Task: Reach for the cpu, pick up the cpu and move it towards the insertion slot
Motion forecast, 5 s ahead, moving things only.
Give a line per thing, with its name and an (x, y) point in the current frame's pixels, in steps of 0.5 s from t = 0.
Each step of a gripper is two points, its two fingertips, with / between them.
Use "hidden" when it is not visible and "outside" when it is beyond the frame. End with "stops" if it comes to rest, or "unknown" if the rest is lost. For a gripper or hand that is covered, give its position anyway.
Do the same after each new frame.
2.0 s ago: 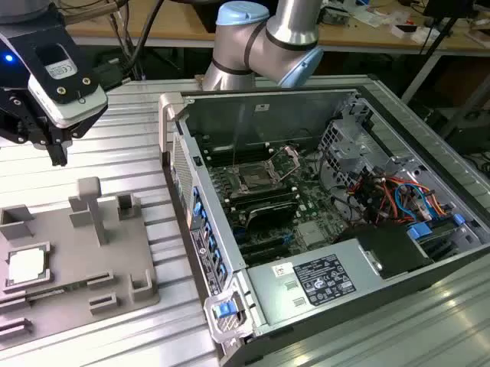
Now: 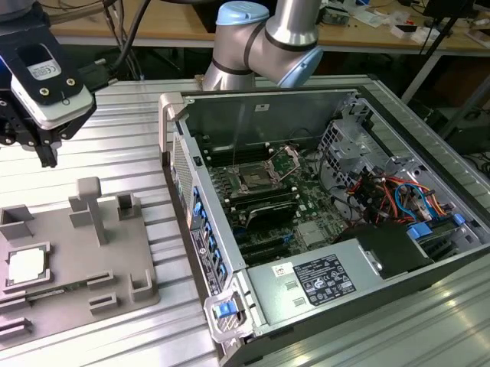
gripper: (45, 165)/(44, 165) (36, 166)/(36, 166) (29, 167)/(29, 167) (22, 168)/(21, 168) (16, 169)/(15, 169) (10, 170)/(9, 170) outside outside outside outside outside

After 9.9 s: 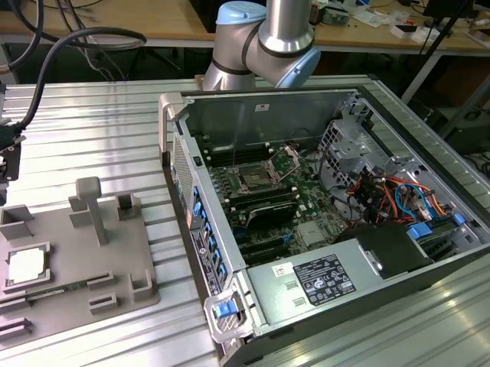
gripper: outside outside outside outside outside outside (2, 215)/outside (4, 218)/outside (7, 219)/outside stops

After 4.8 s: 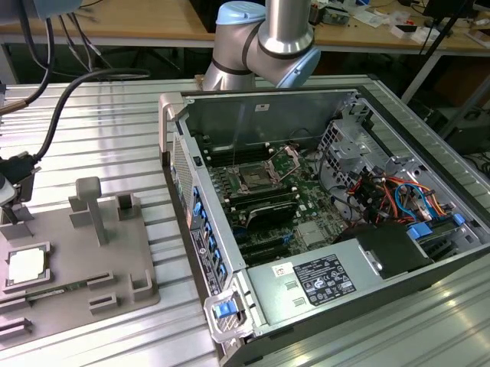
gripper: (9, 221)/outside (9, 221)/outside (10, 224)/outside (14, 227)/outside (16, 232)/outside (18, 235)/outside (19, 240)/outside (21, 241)/outside (24, 243)/outside (30, 248)/outside (38, 249)/outside

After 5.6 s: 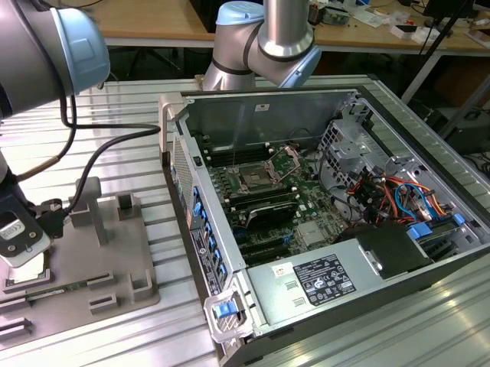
gripper: (41, 253)/outside (41, 253)/outside (42, 254)/outside (43, 256)/outside (44, 259)/outside (44, 261)/outside (45, 263)/outside (44, 263)/(0, 274) (41, 265)/(5, 273) stops

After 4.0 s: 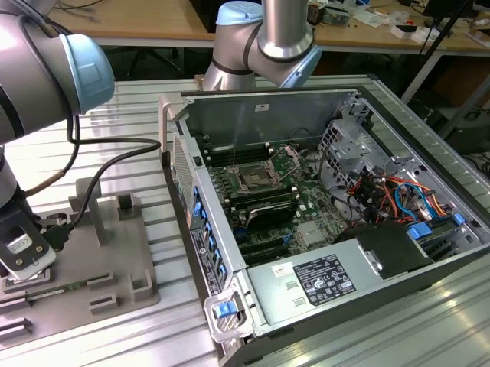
square silver CPU: (26, 265) (26, 265) (26, 264) (25, 263) (23, 260) (20, 256) (18, 253) (17, 251) (16, 250) stops
gripper: (41, 265)/(5, 273) (41, 265)/(5, 273) (41, 265)/(5, 273) (40, 264)/(5, 272) (39, 261)/(2, 270) (36, 258)/outside (34, 255)/outside (34, 255)/outside (33, 254)/outside (32, 252)/outside (30, 250)/outside

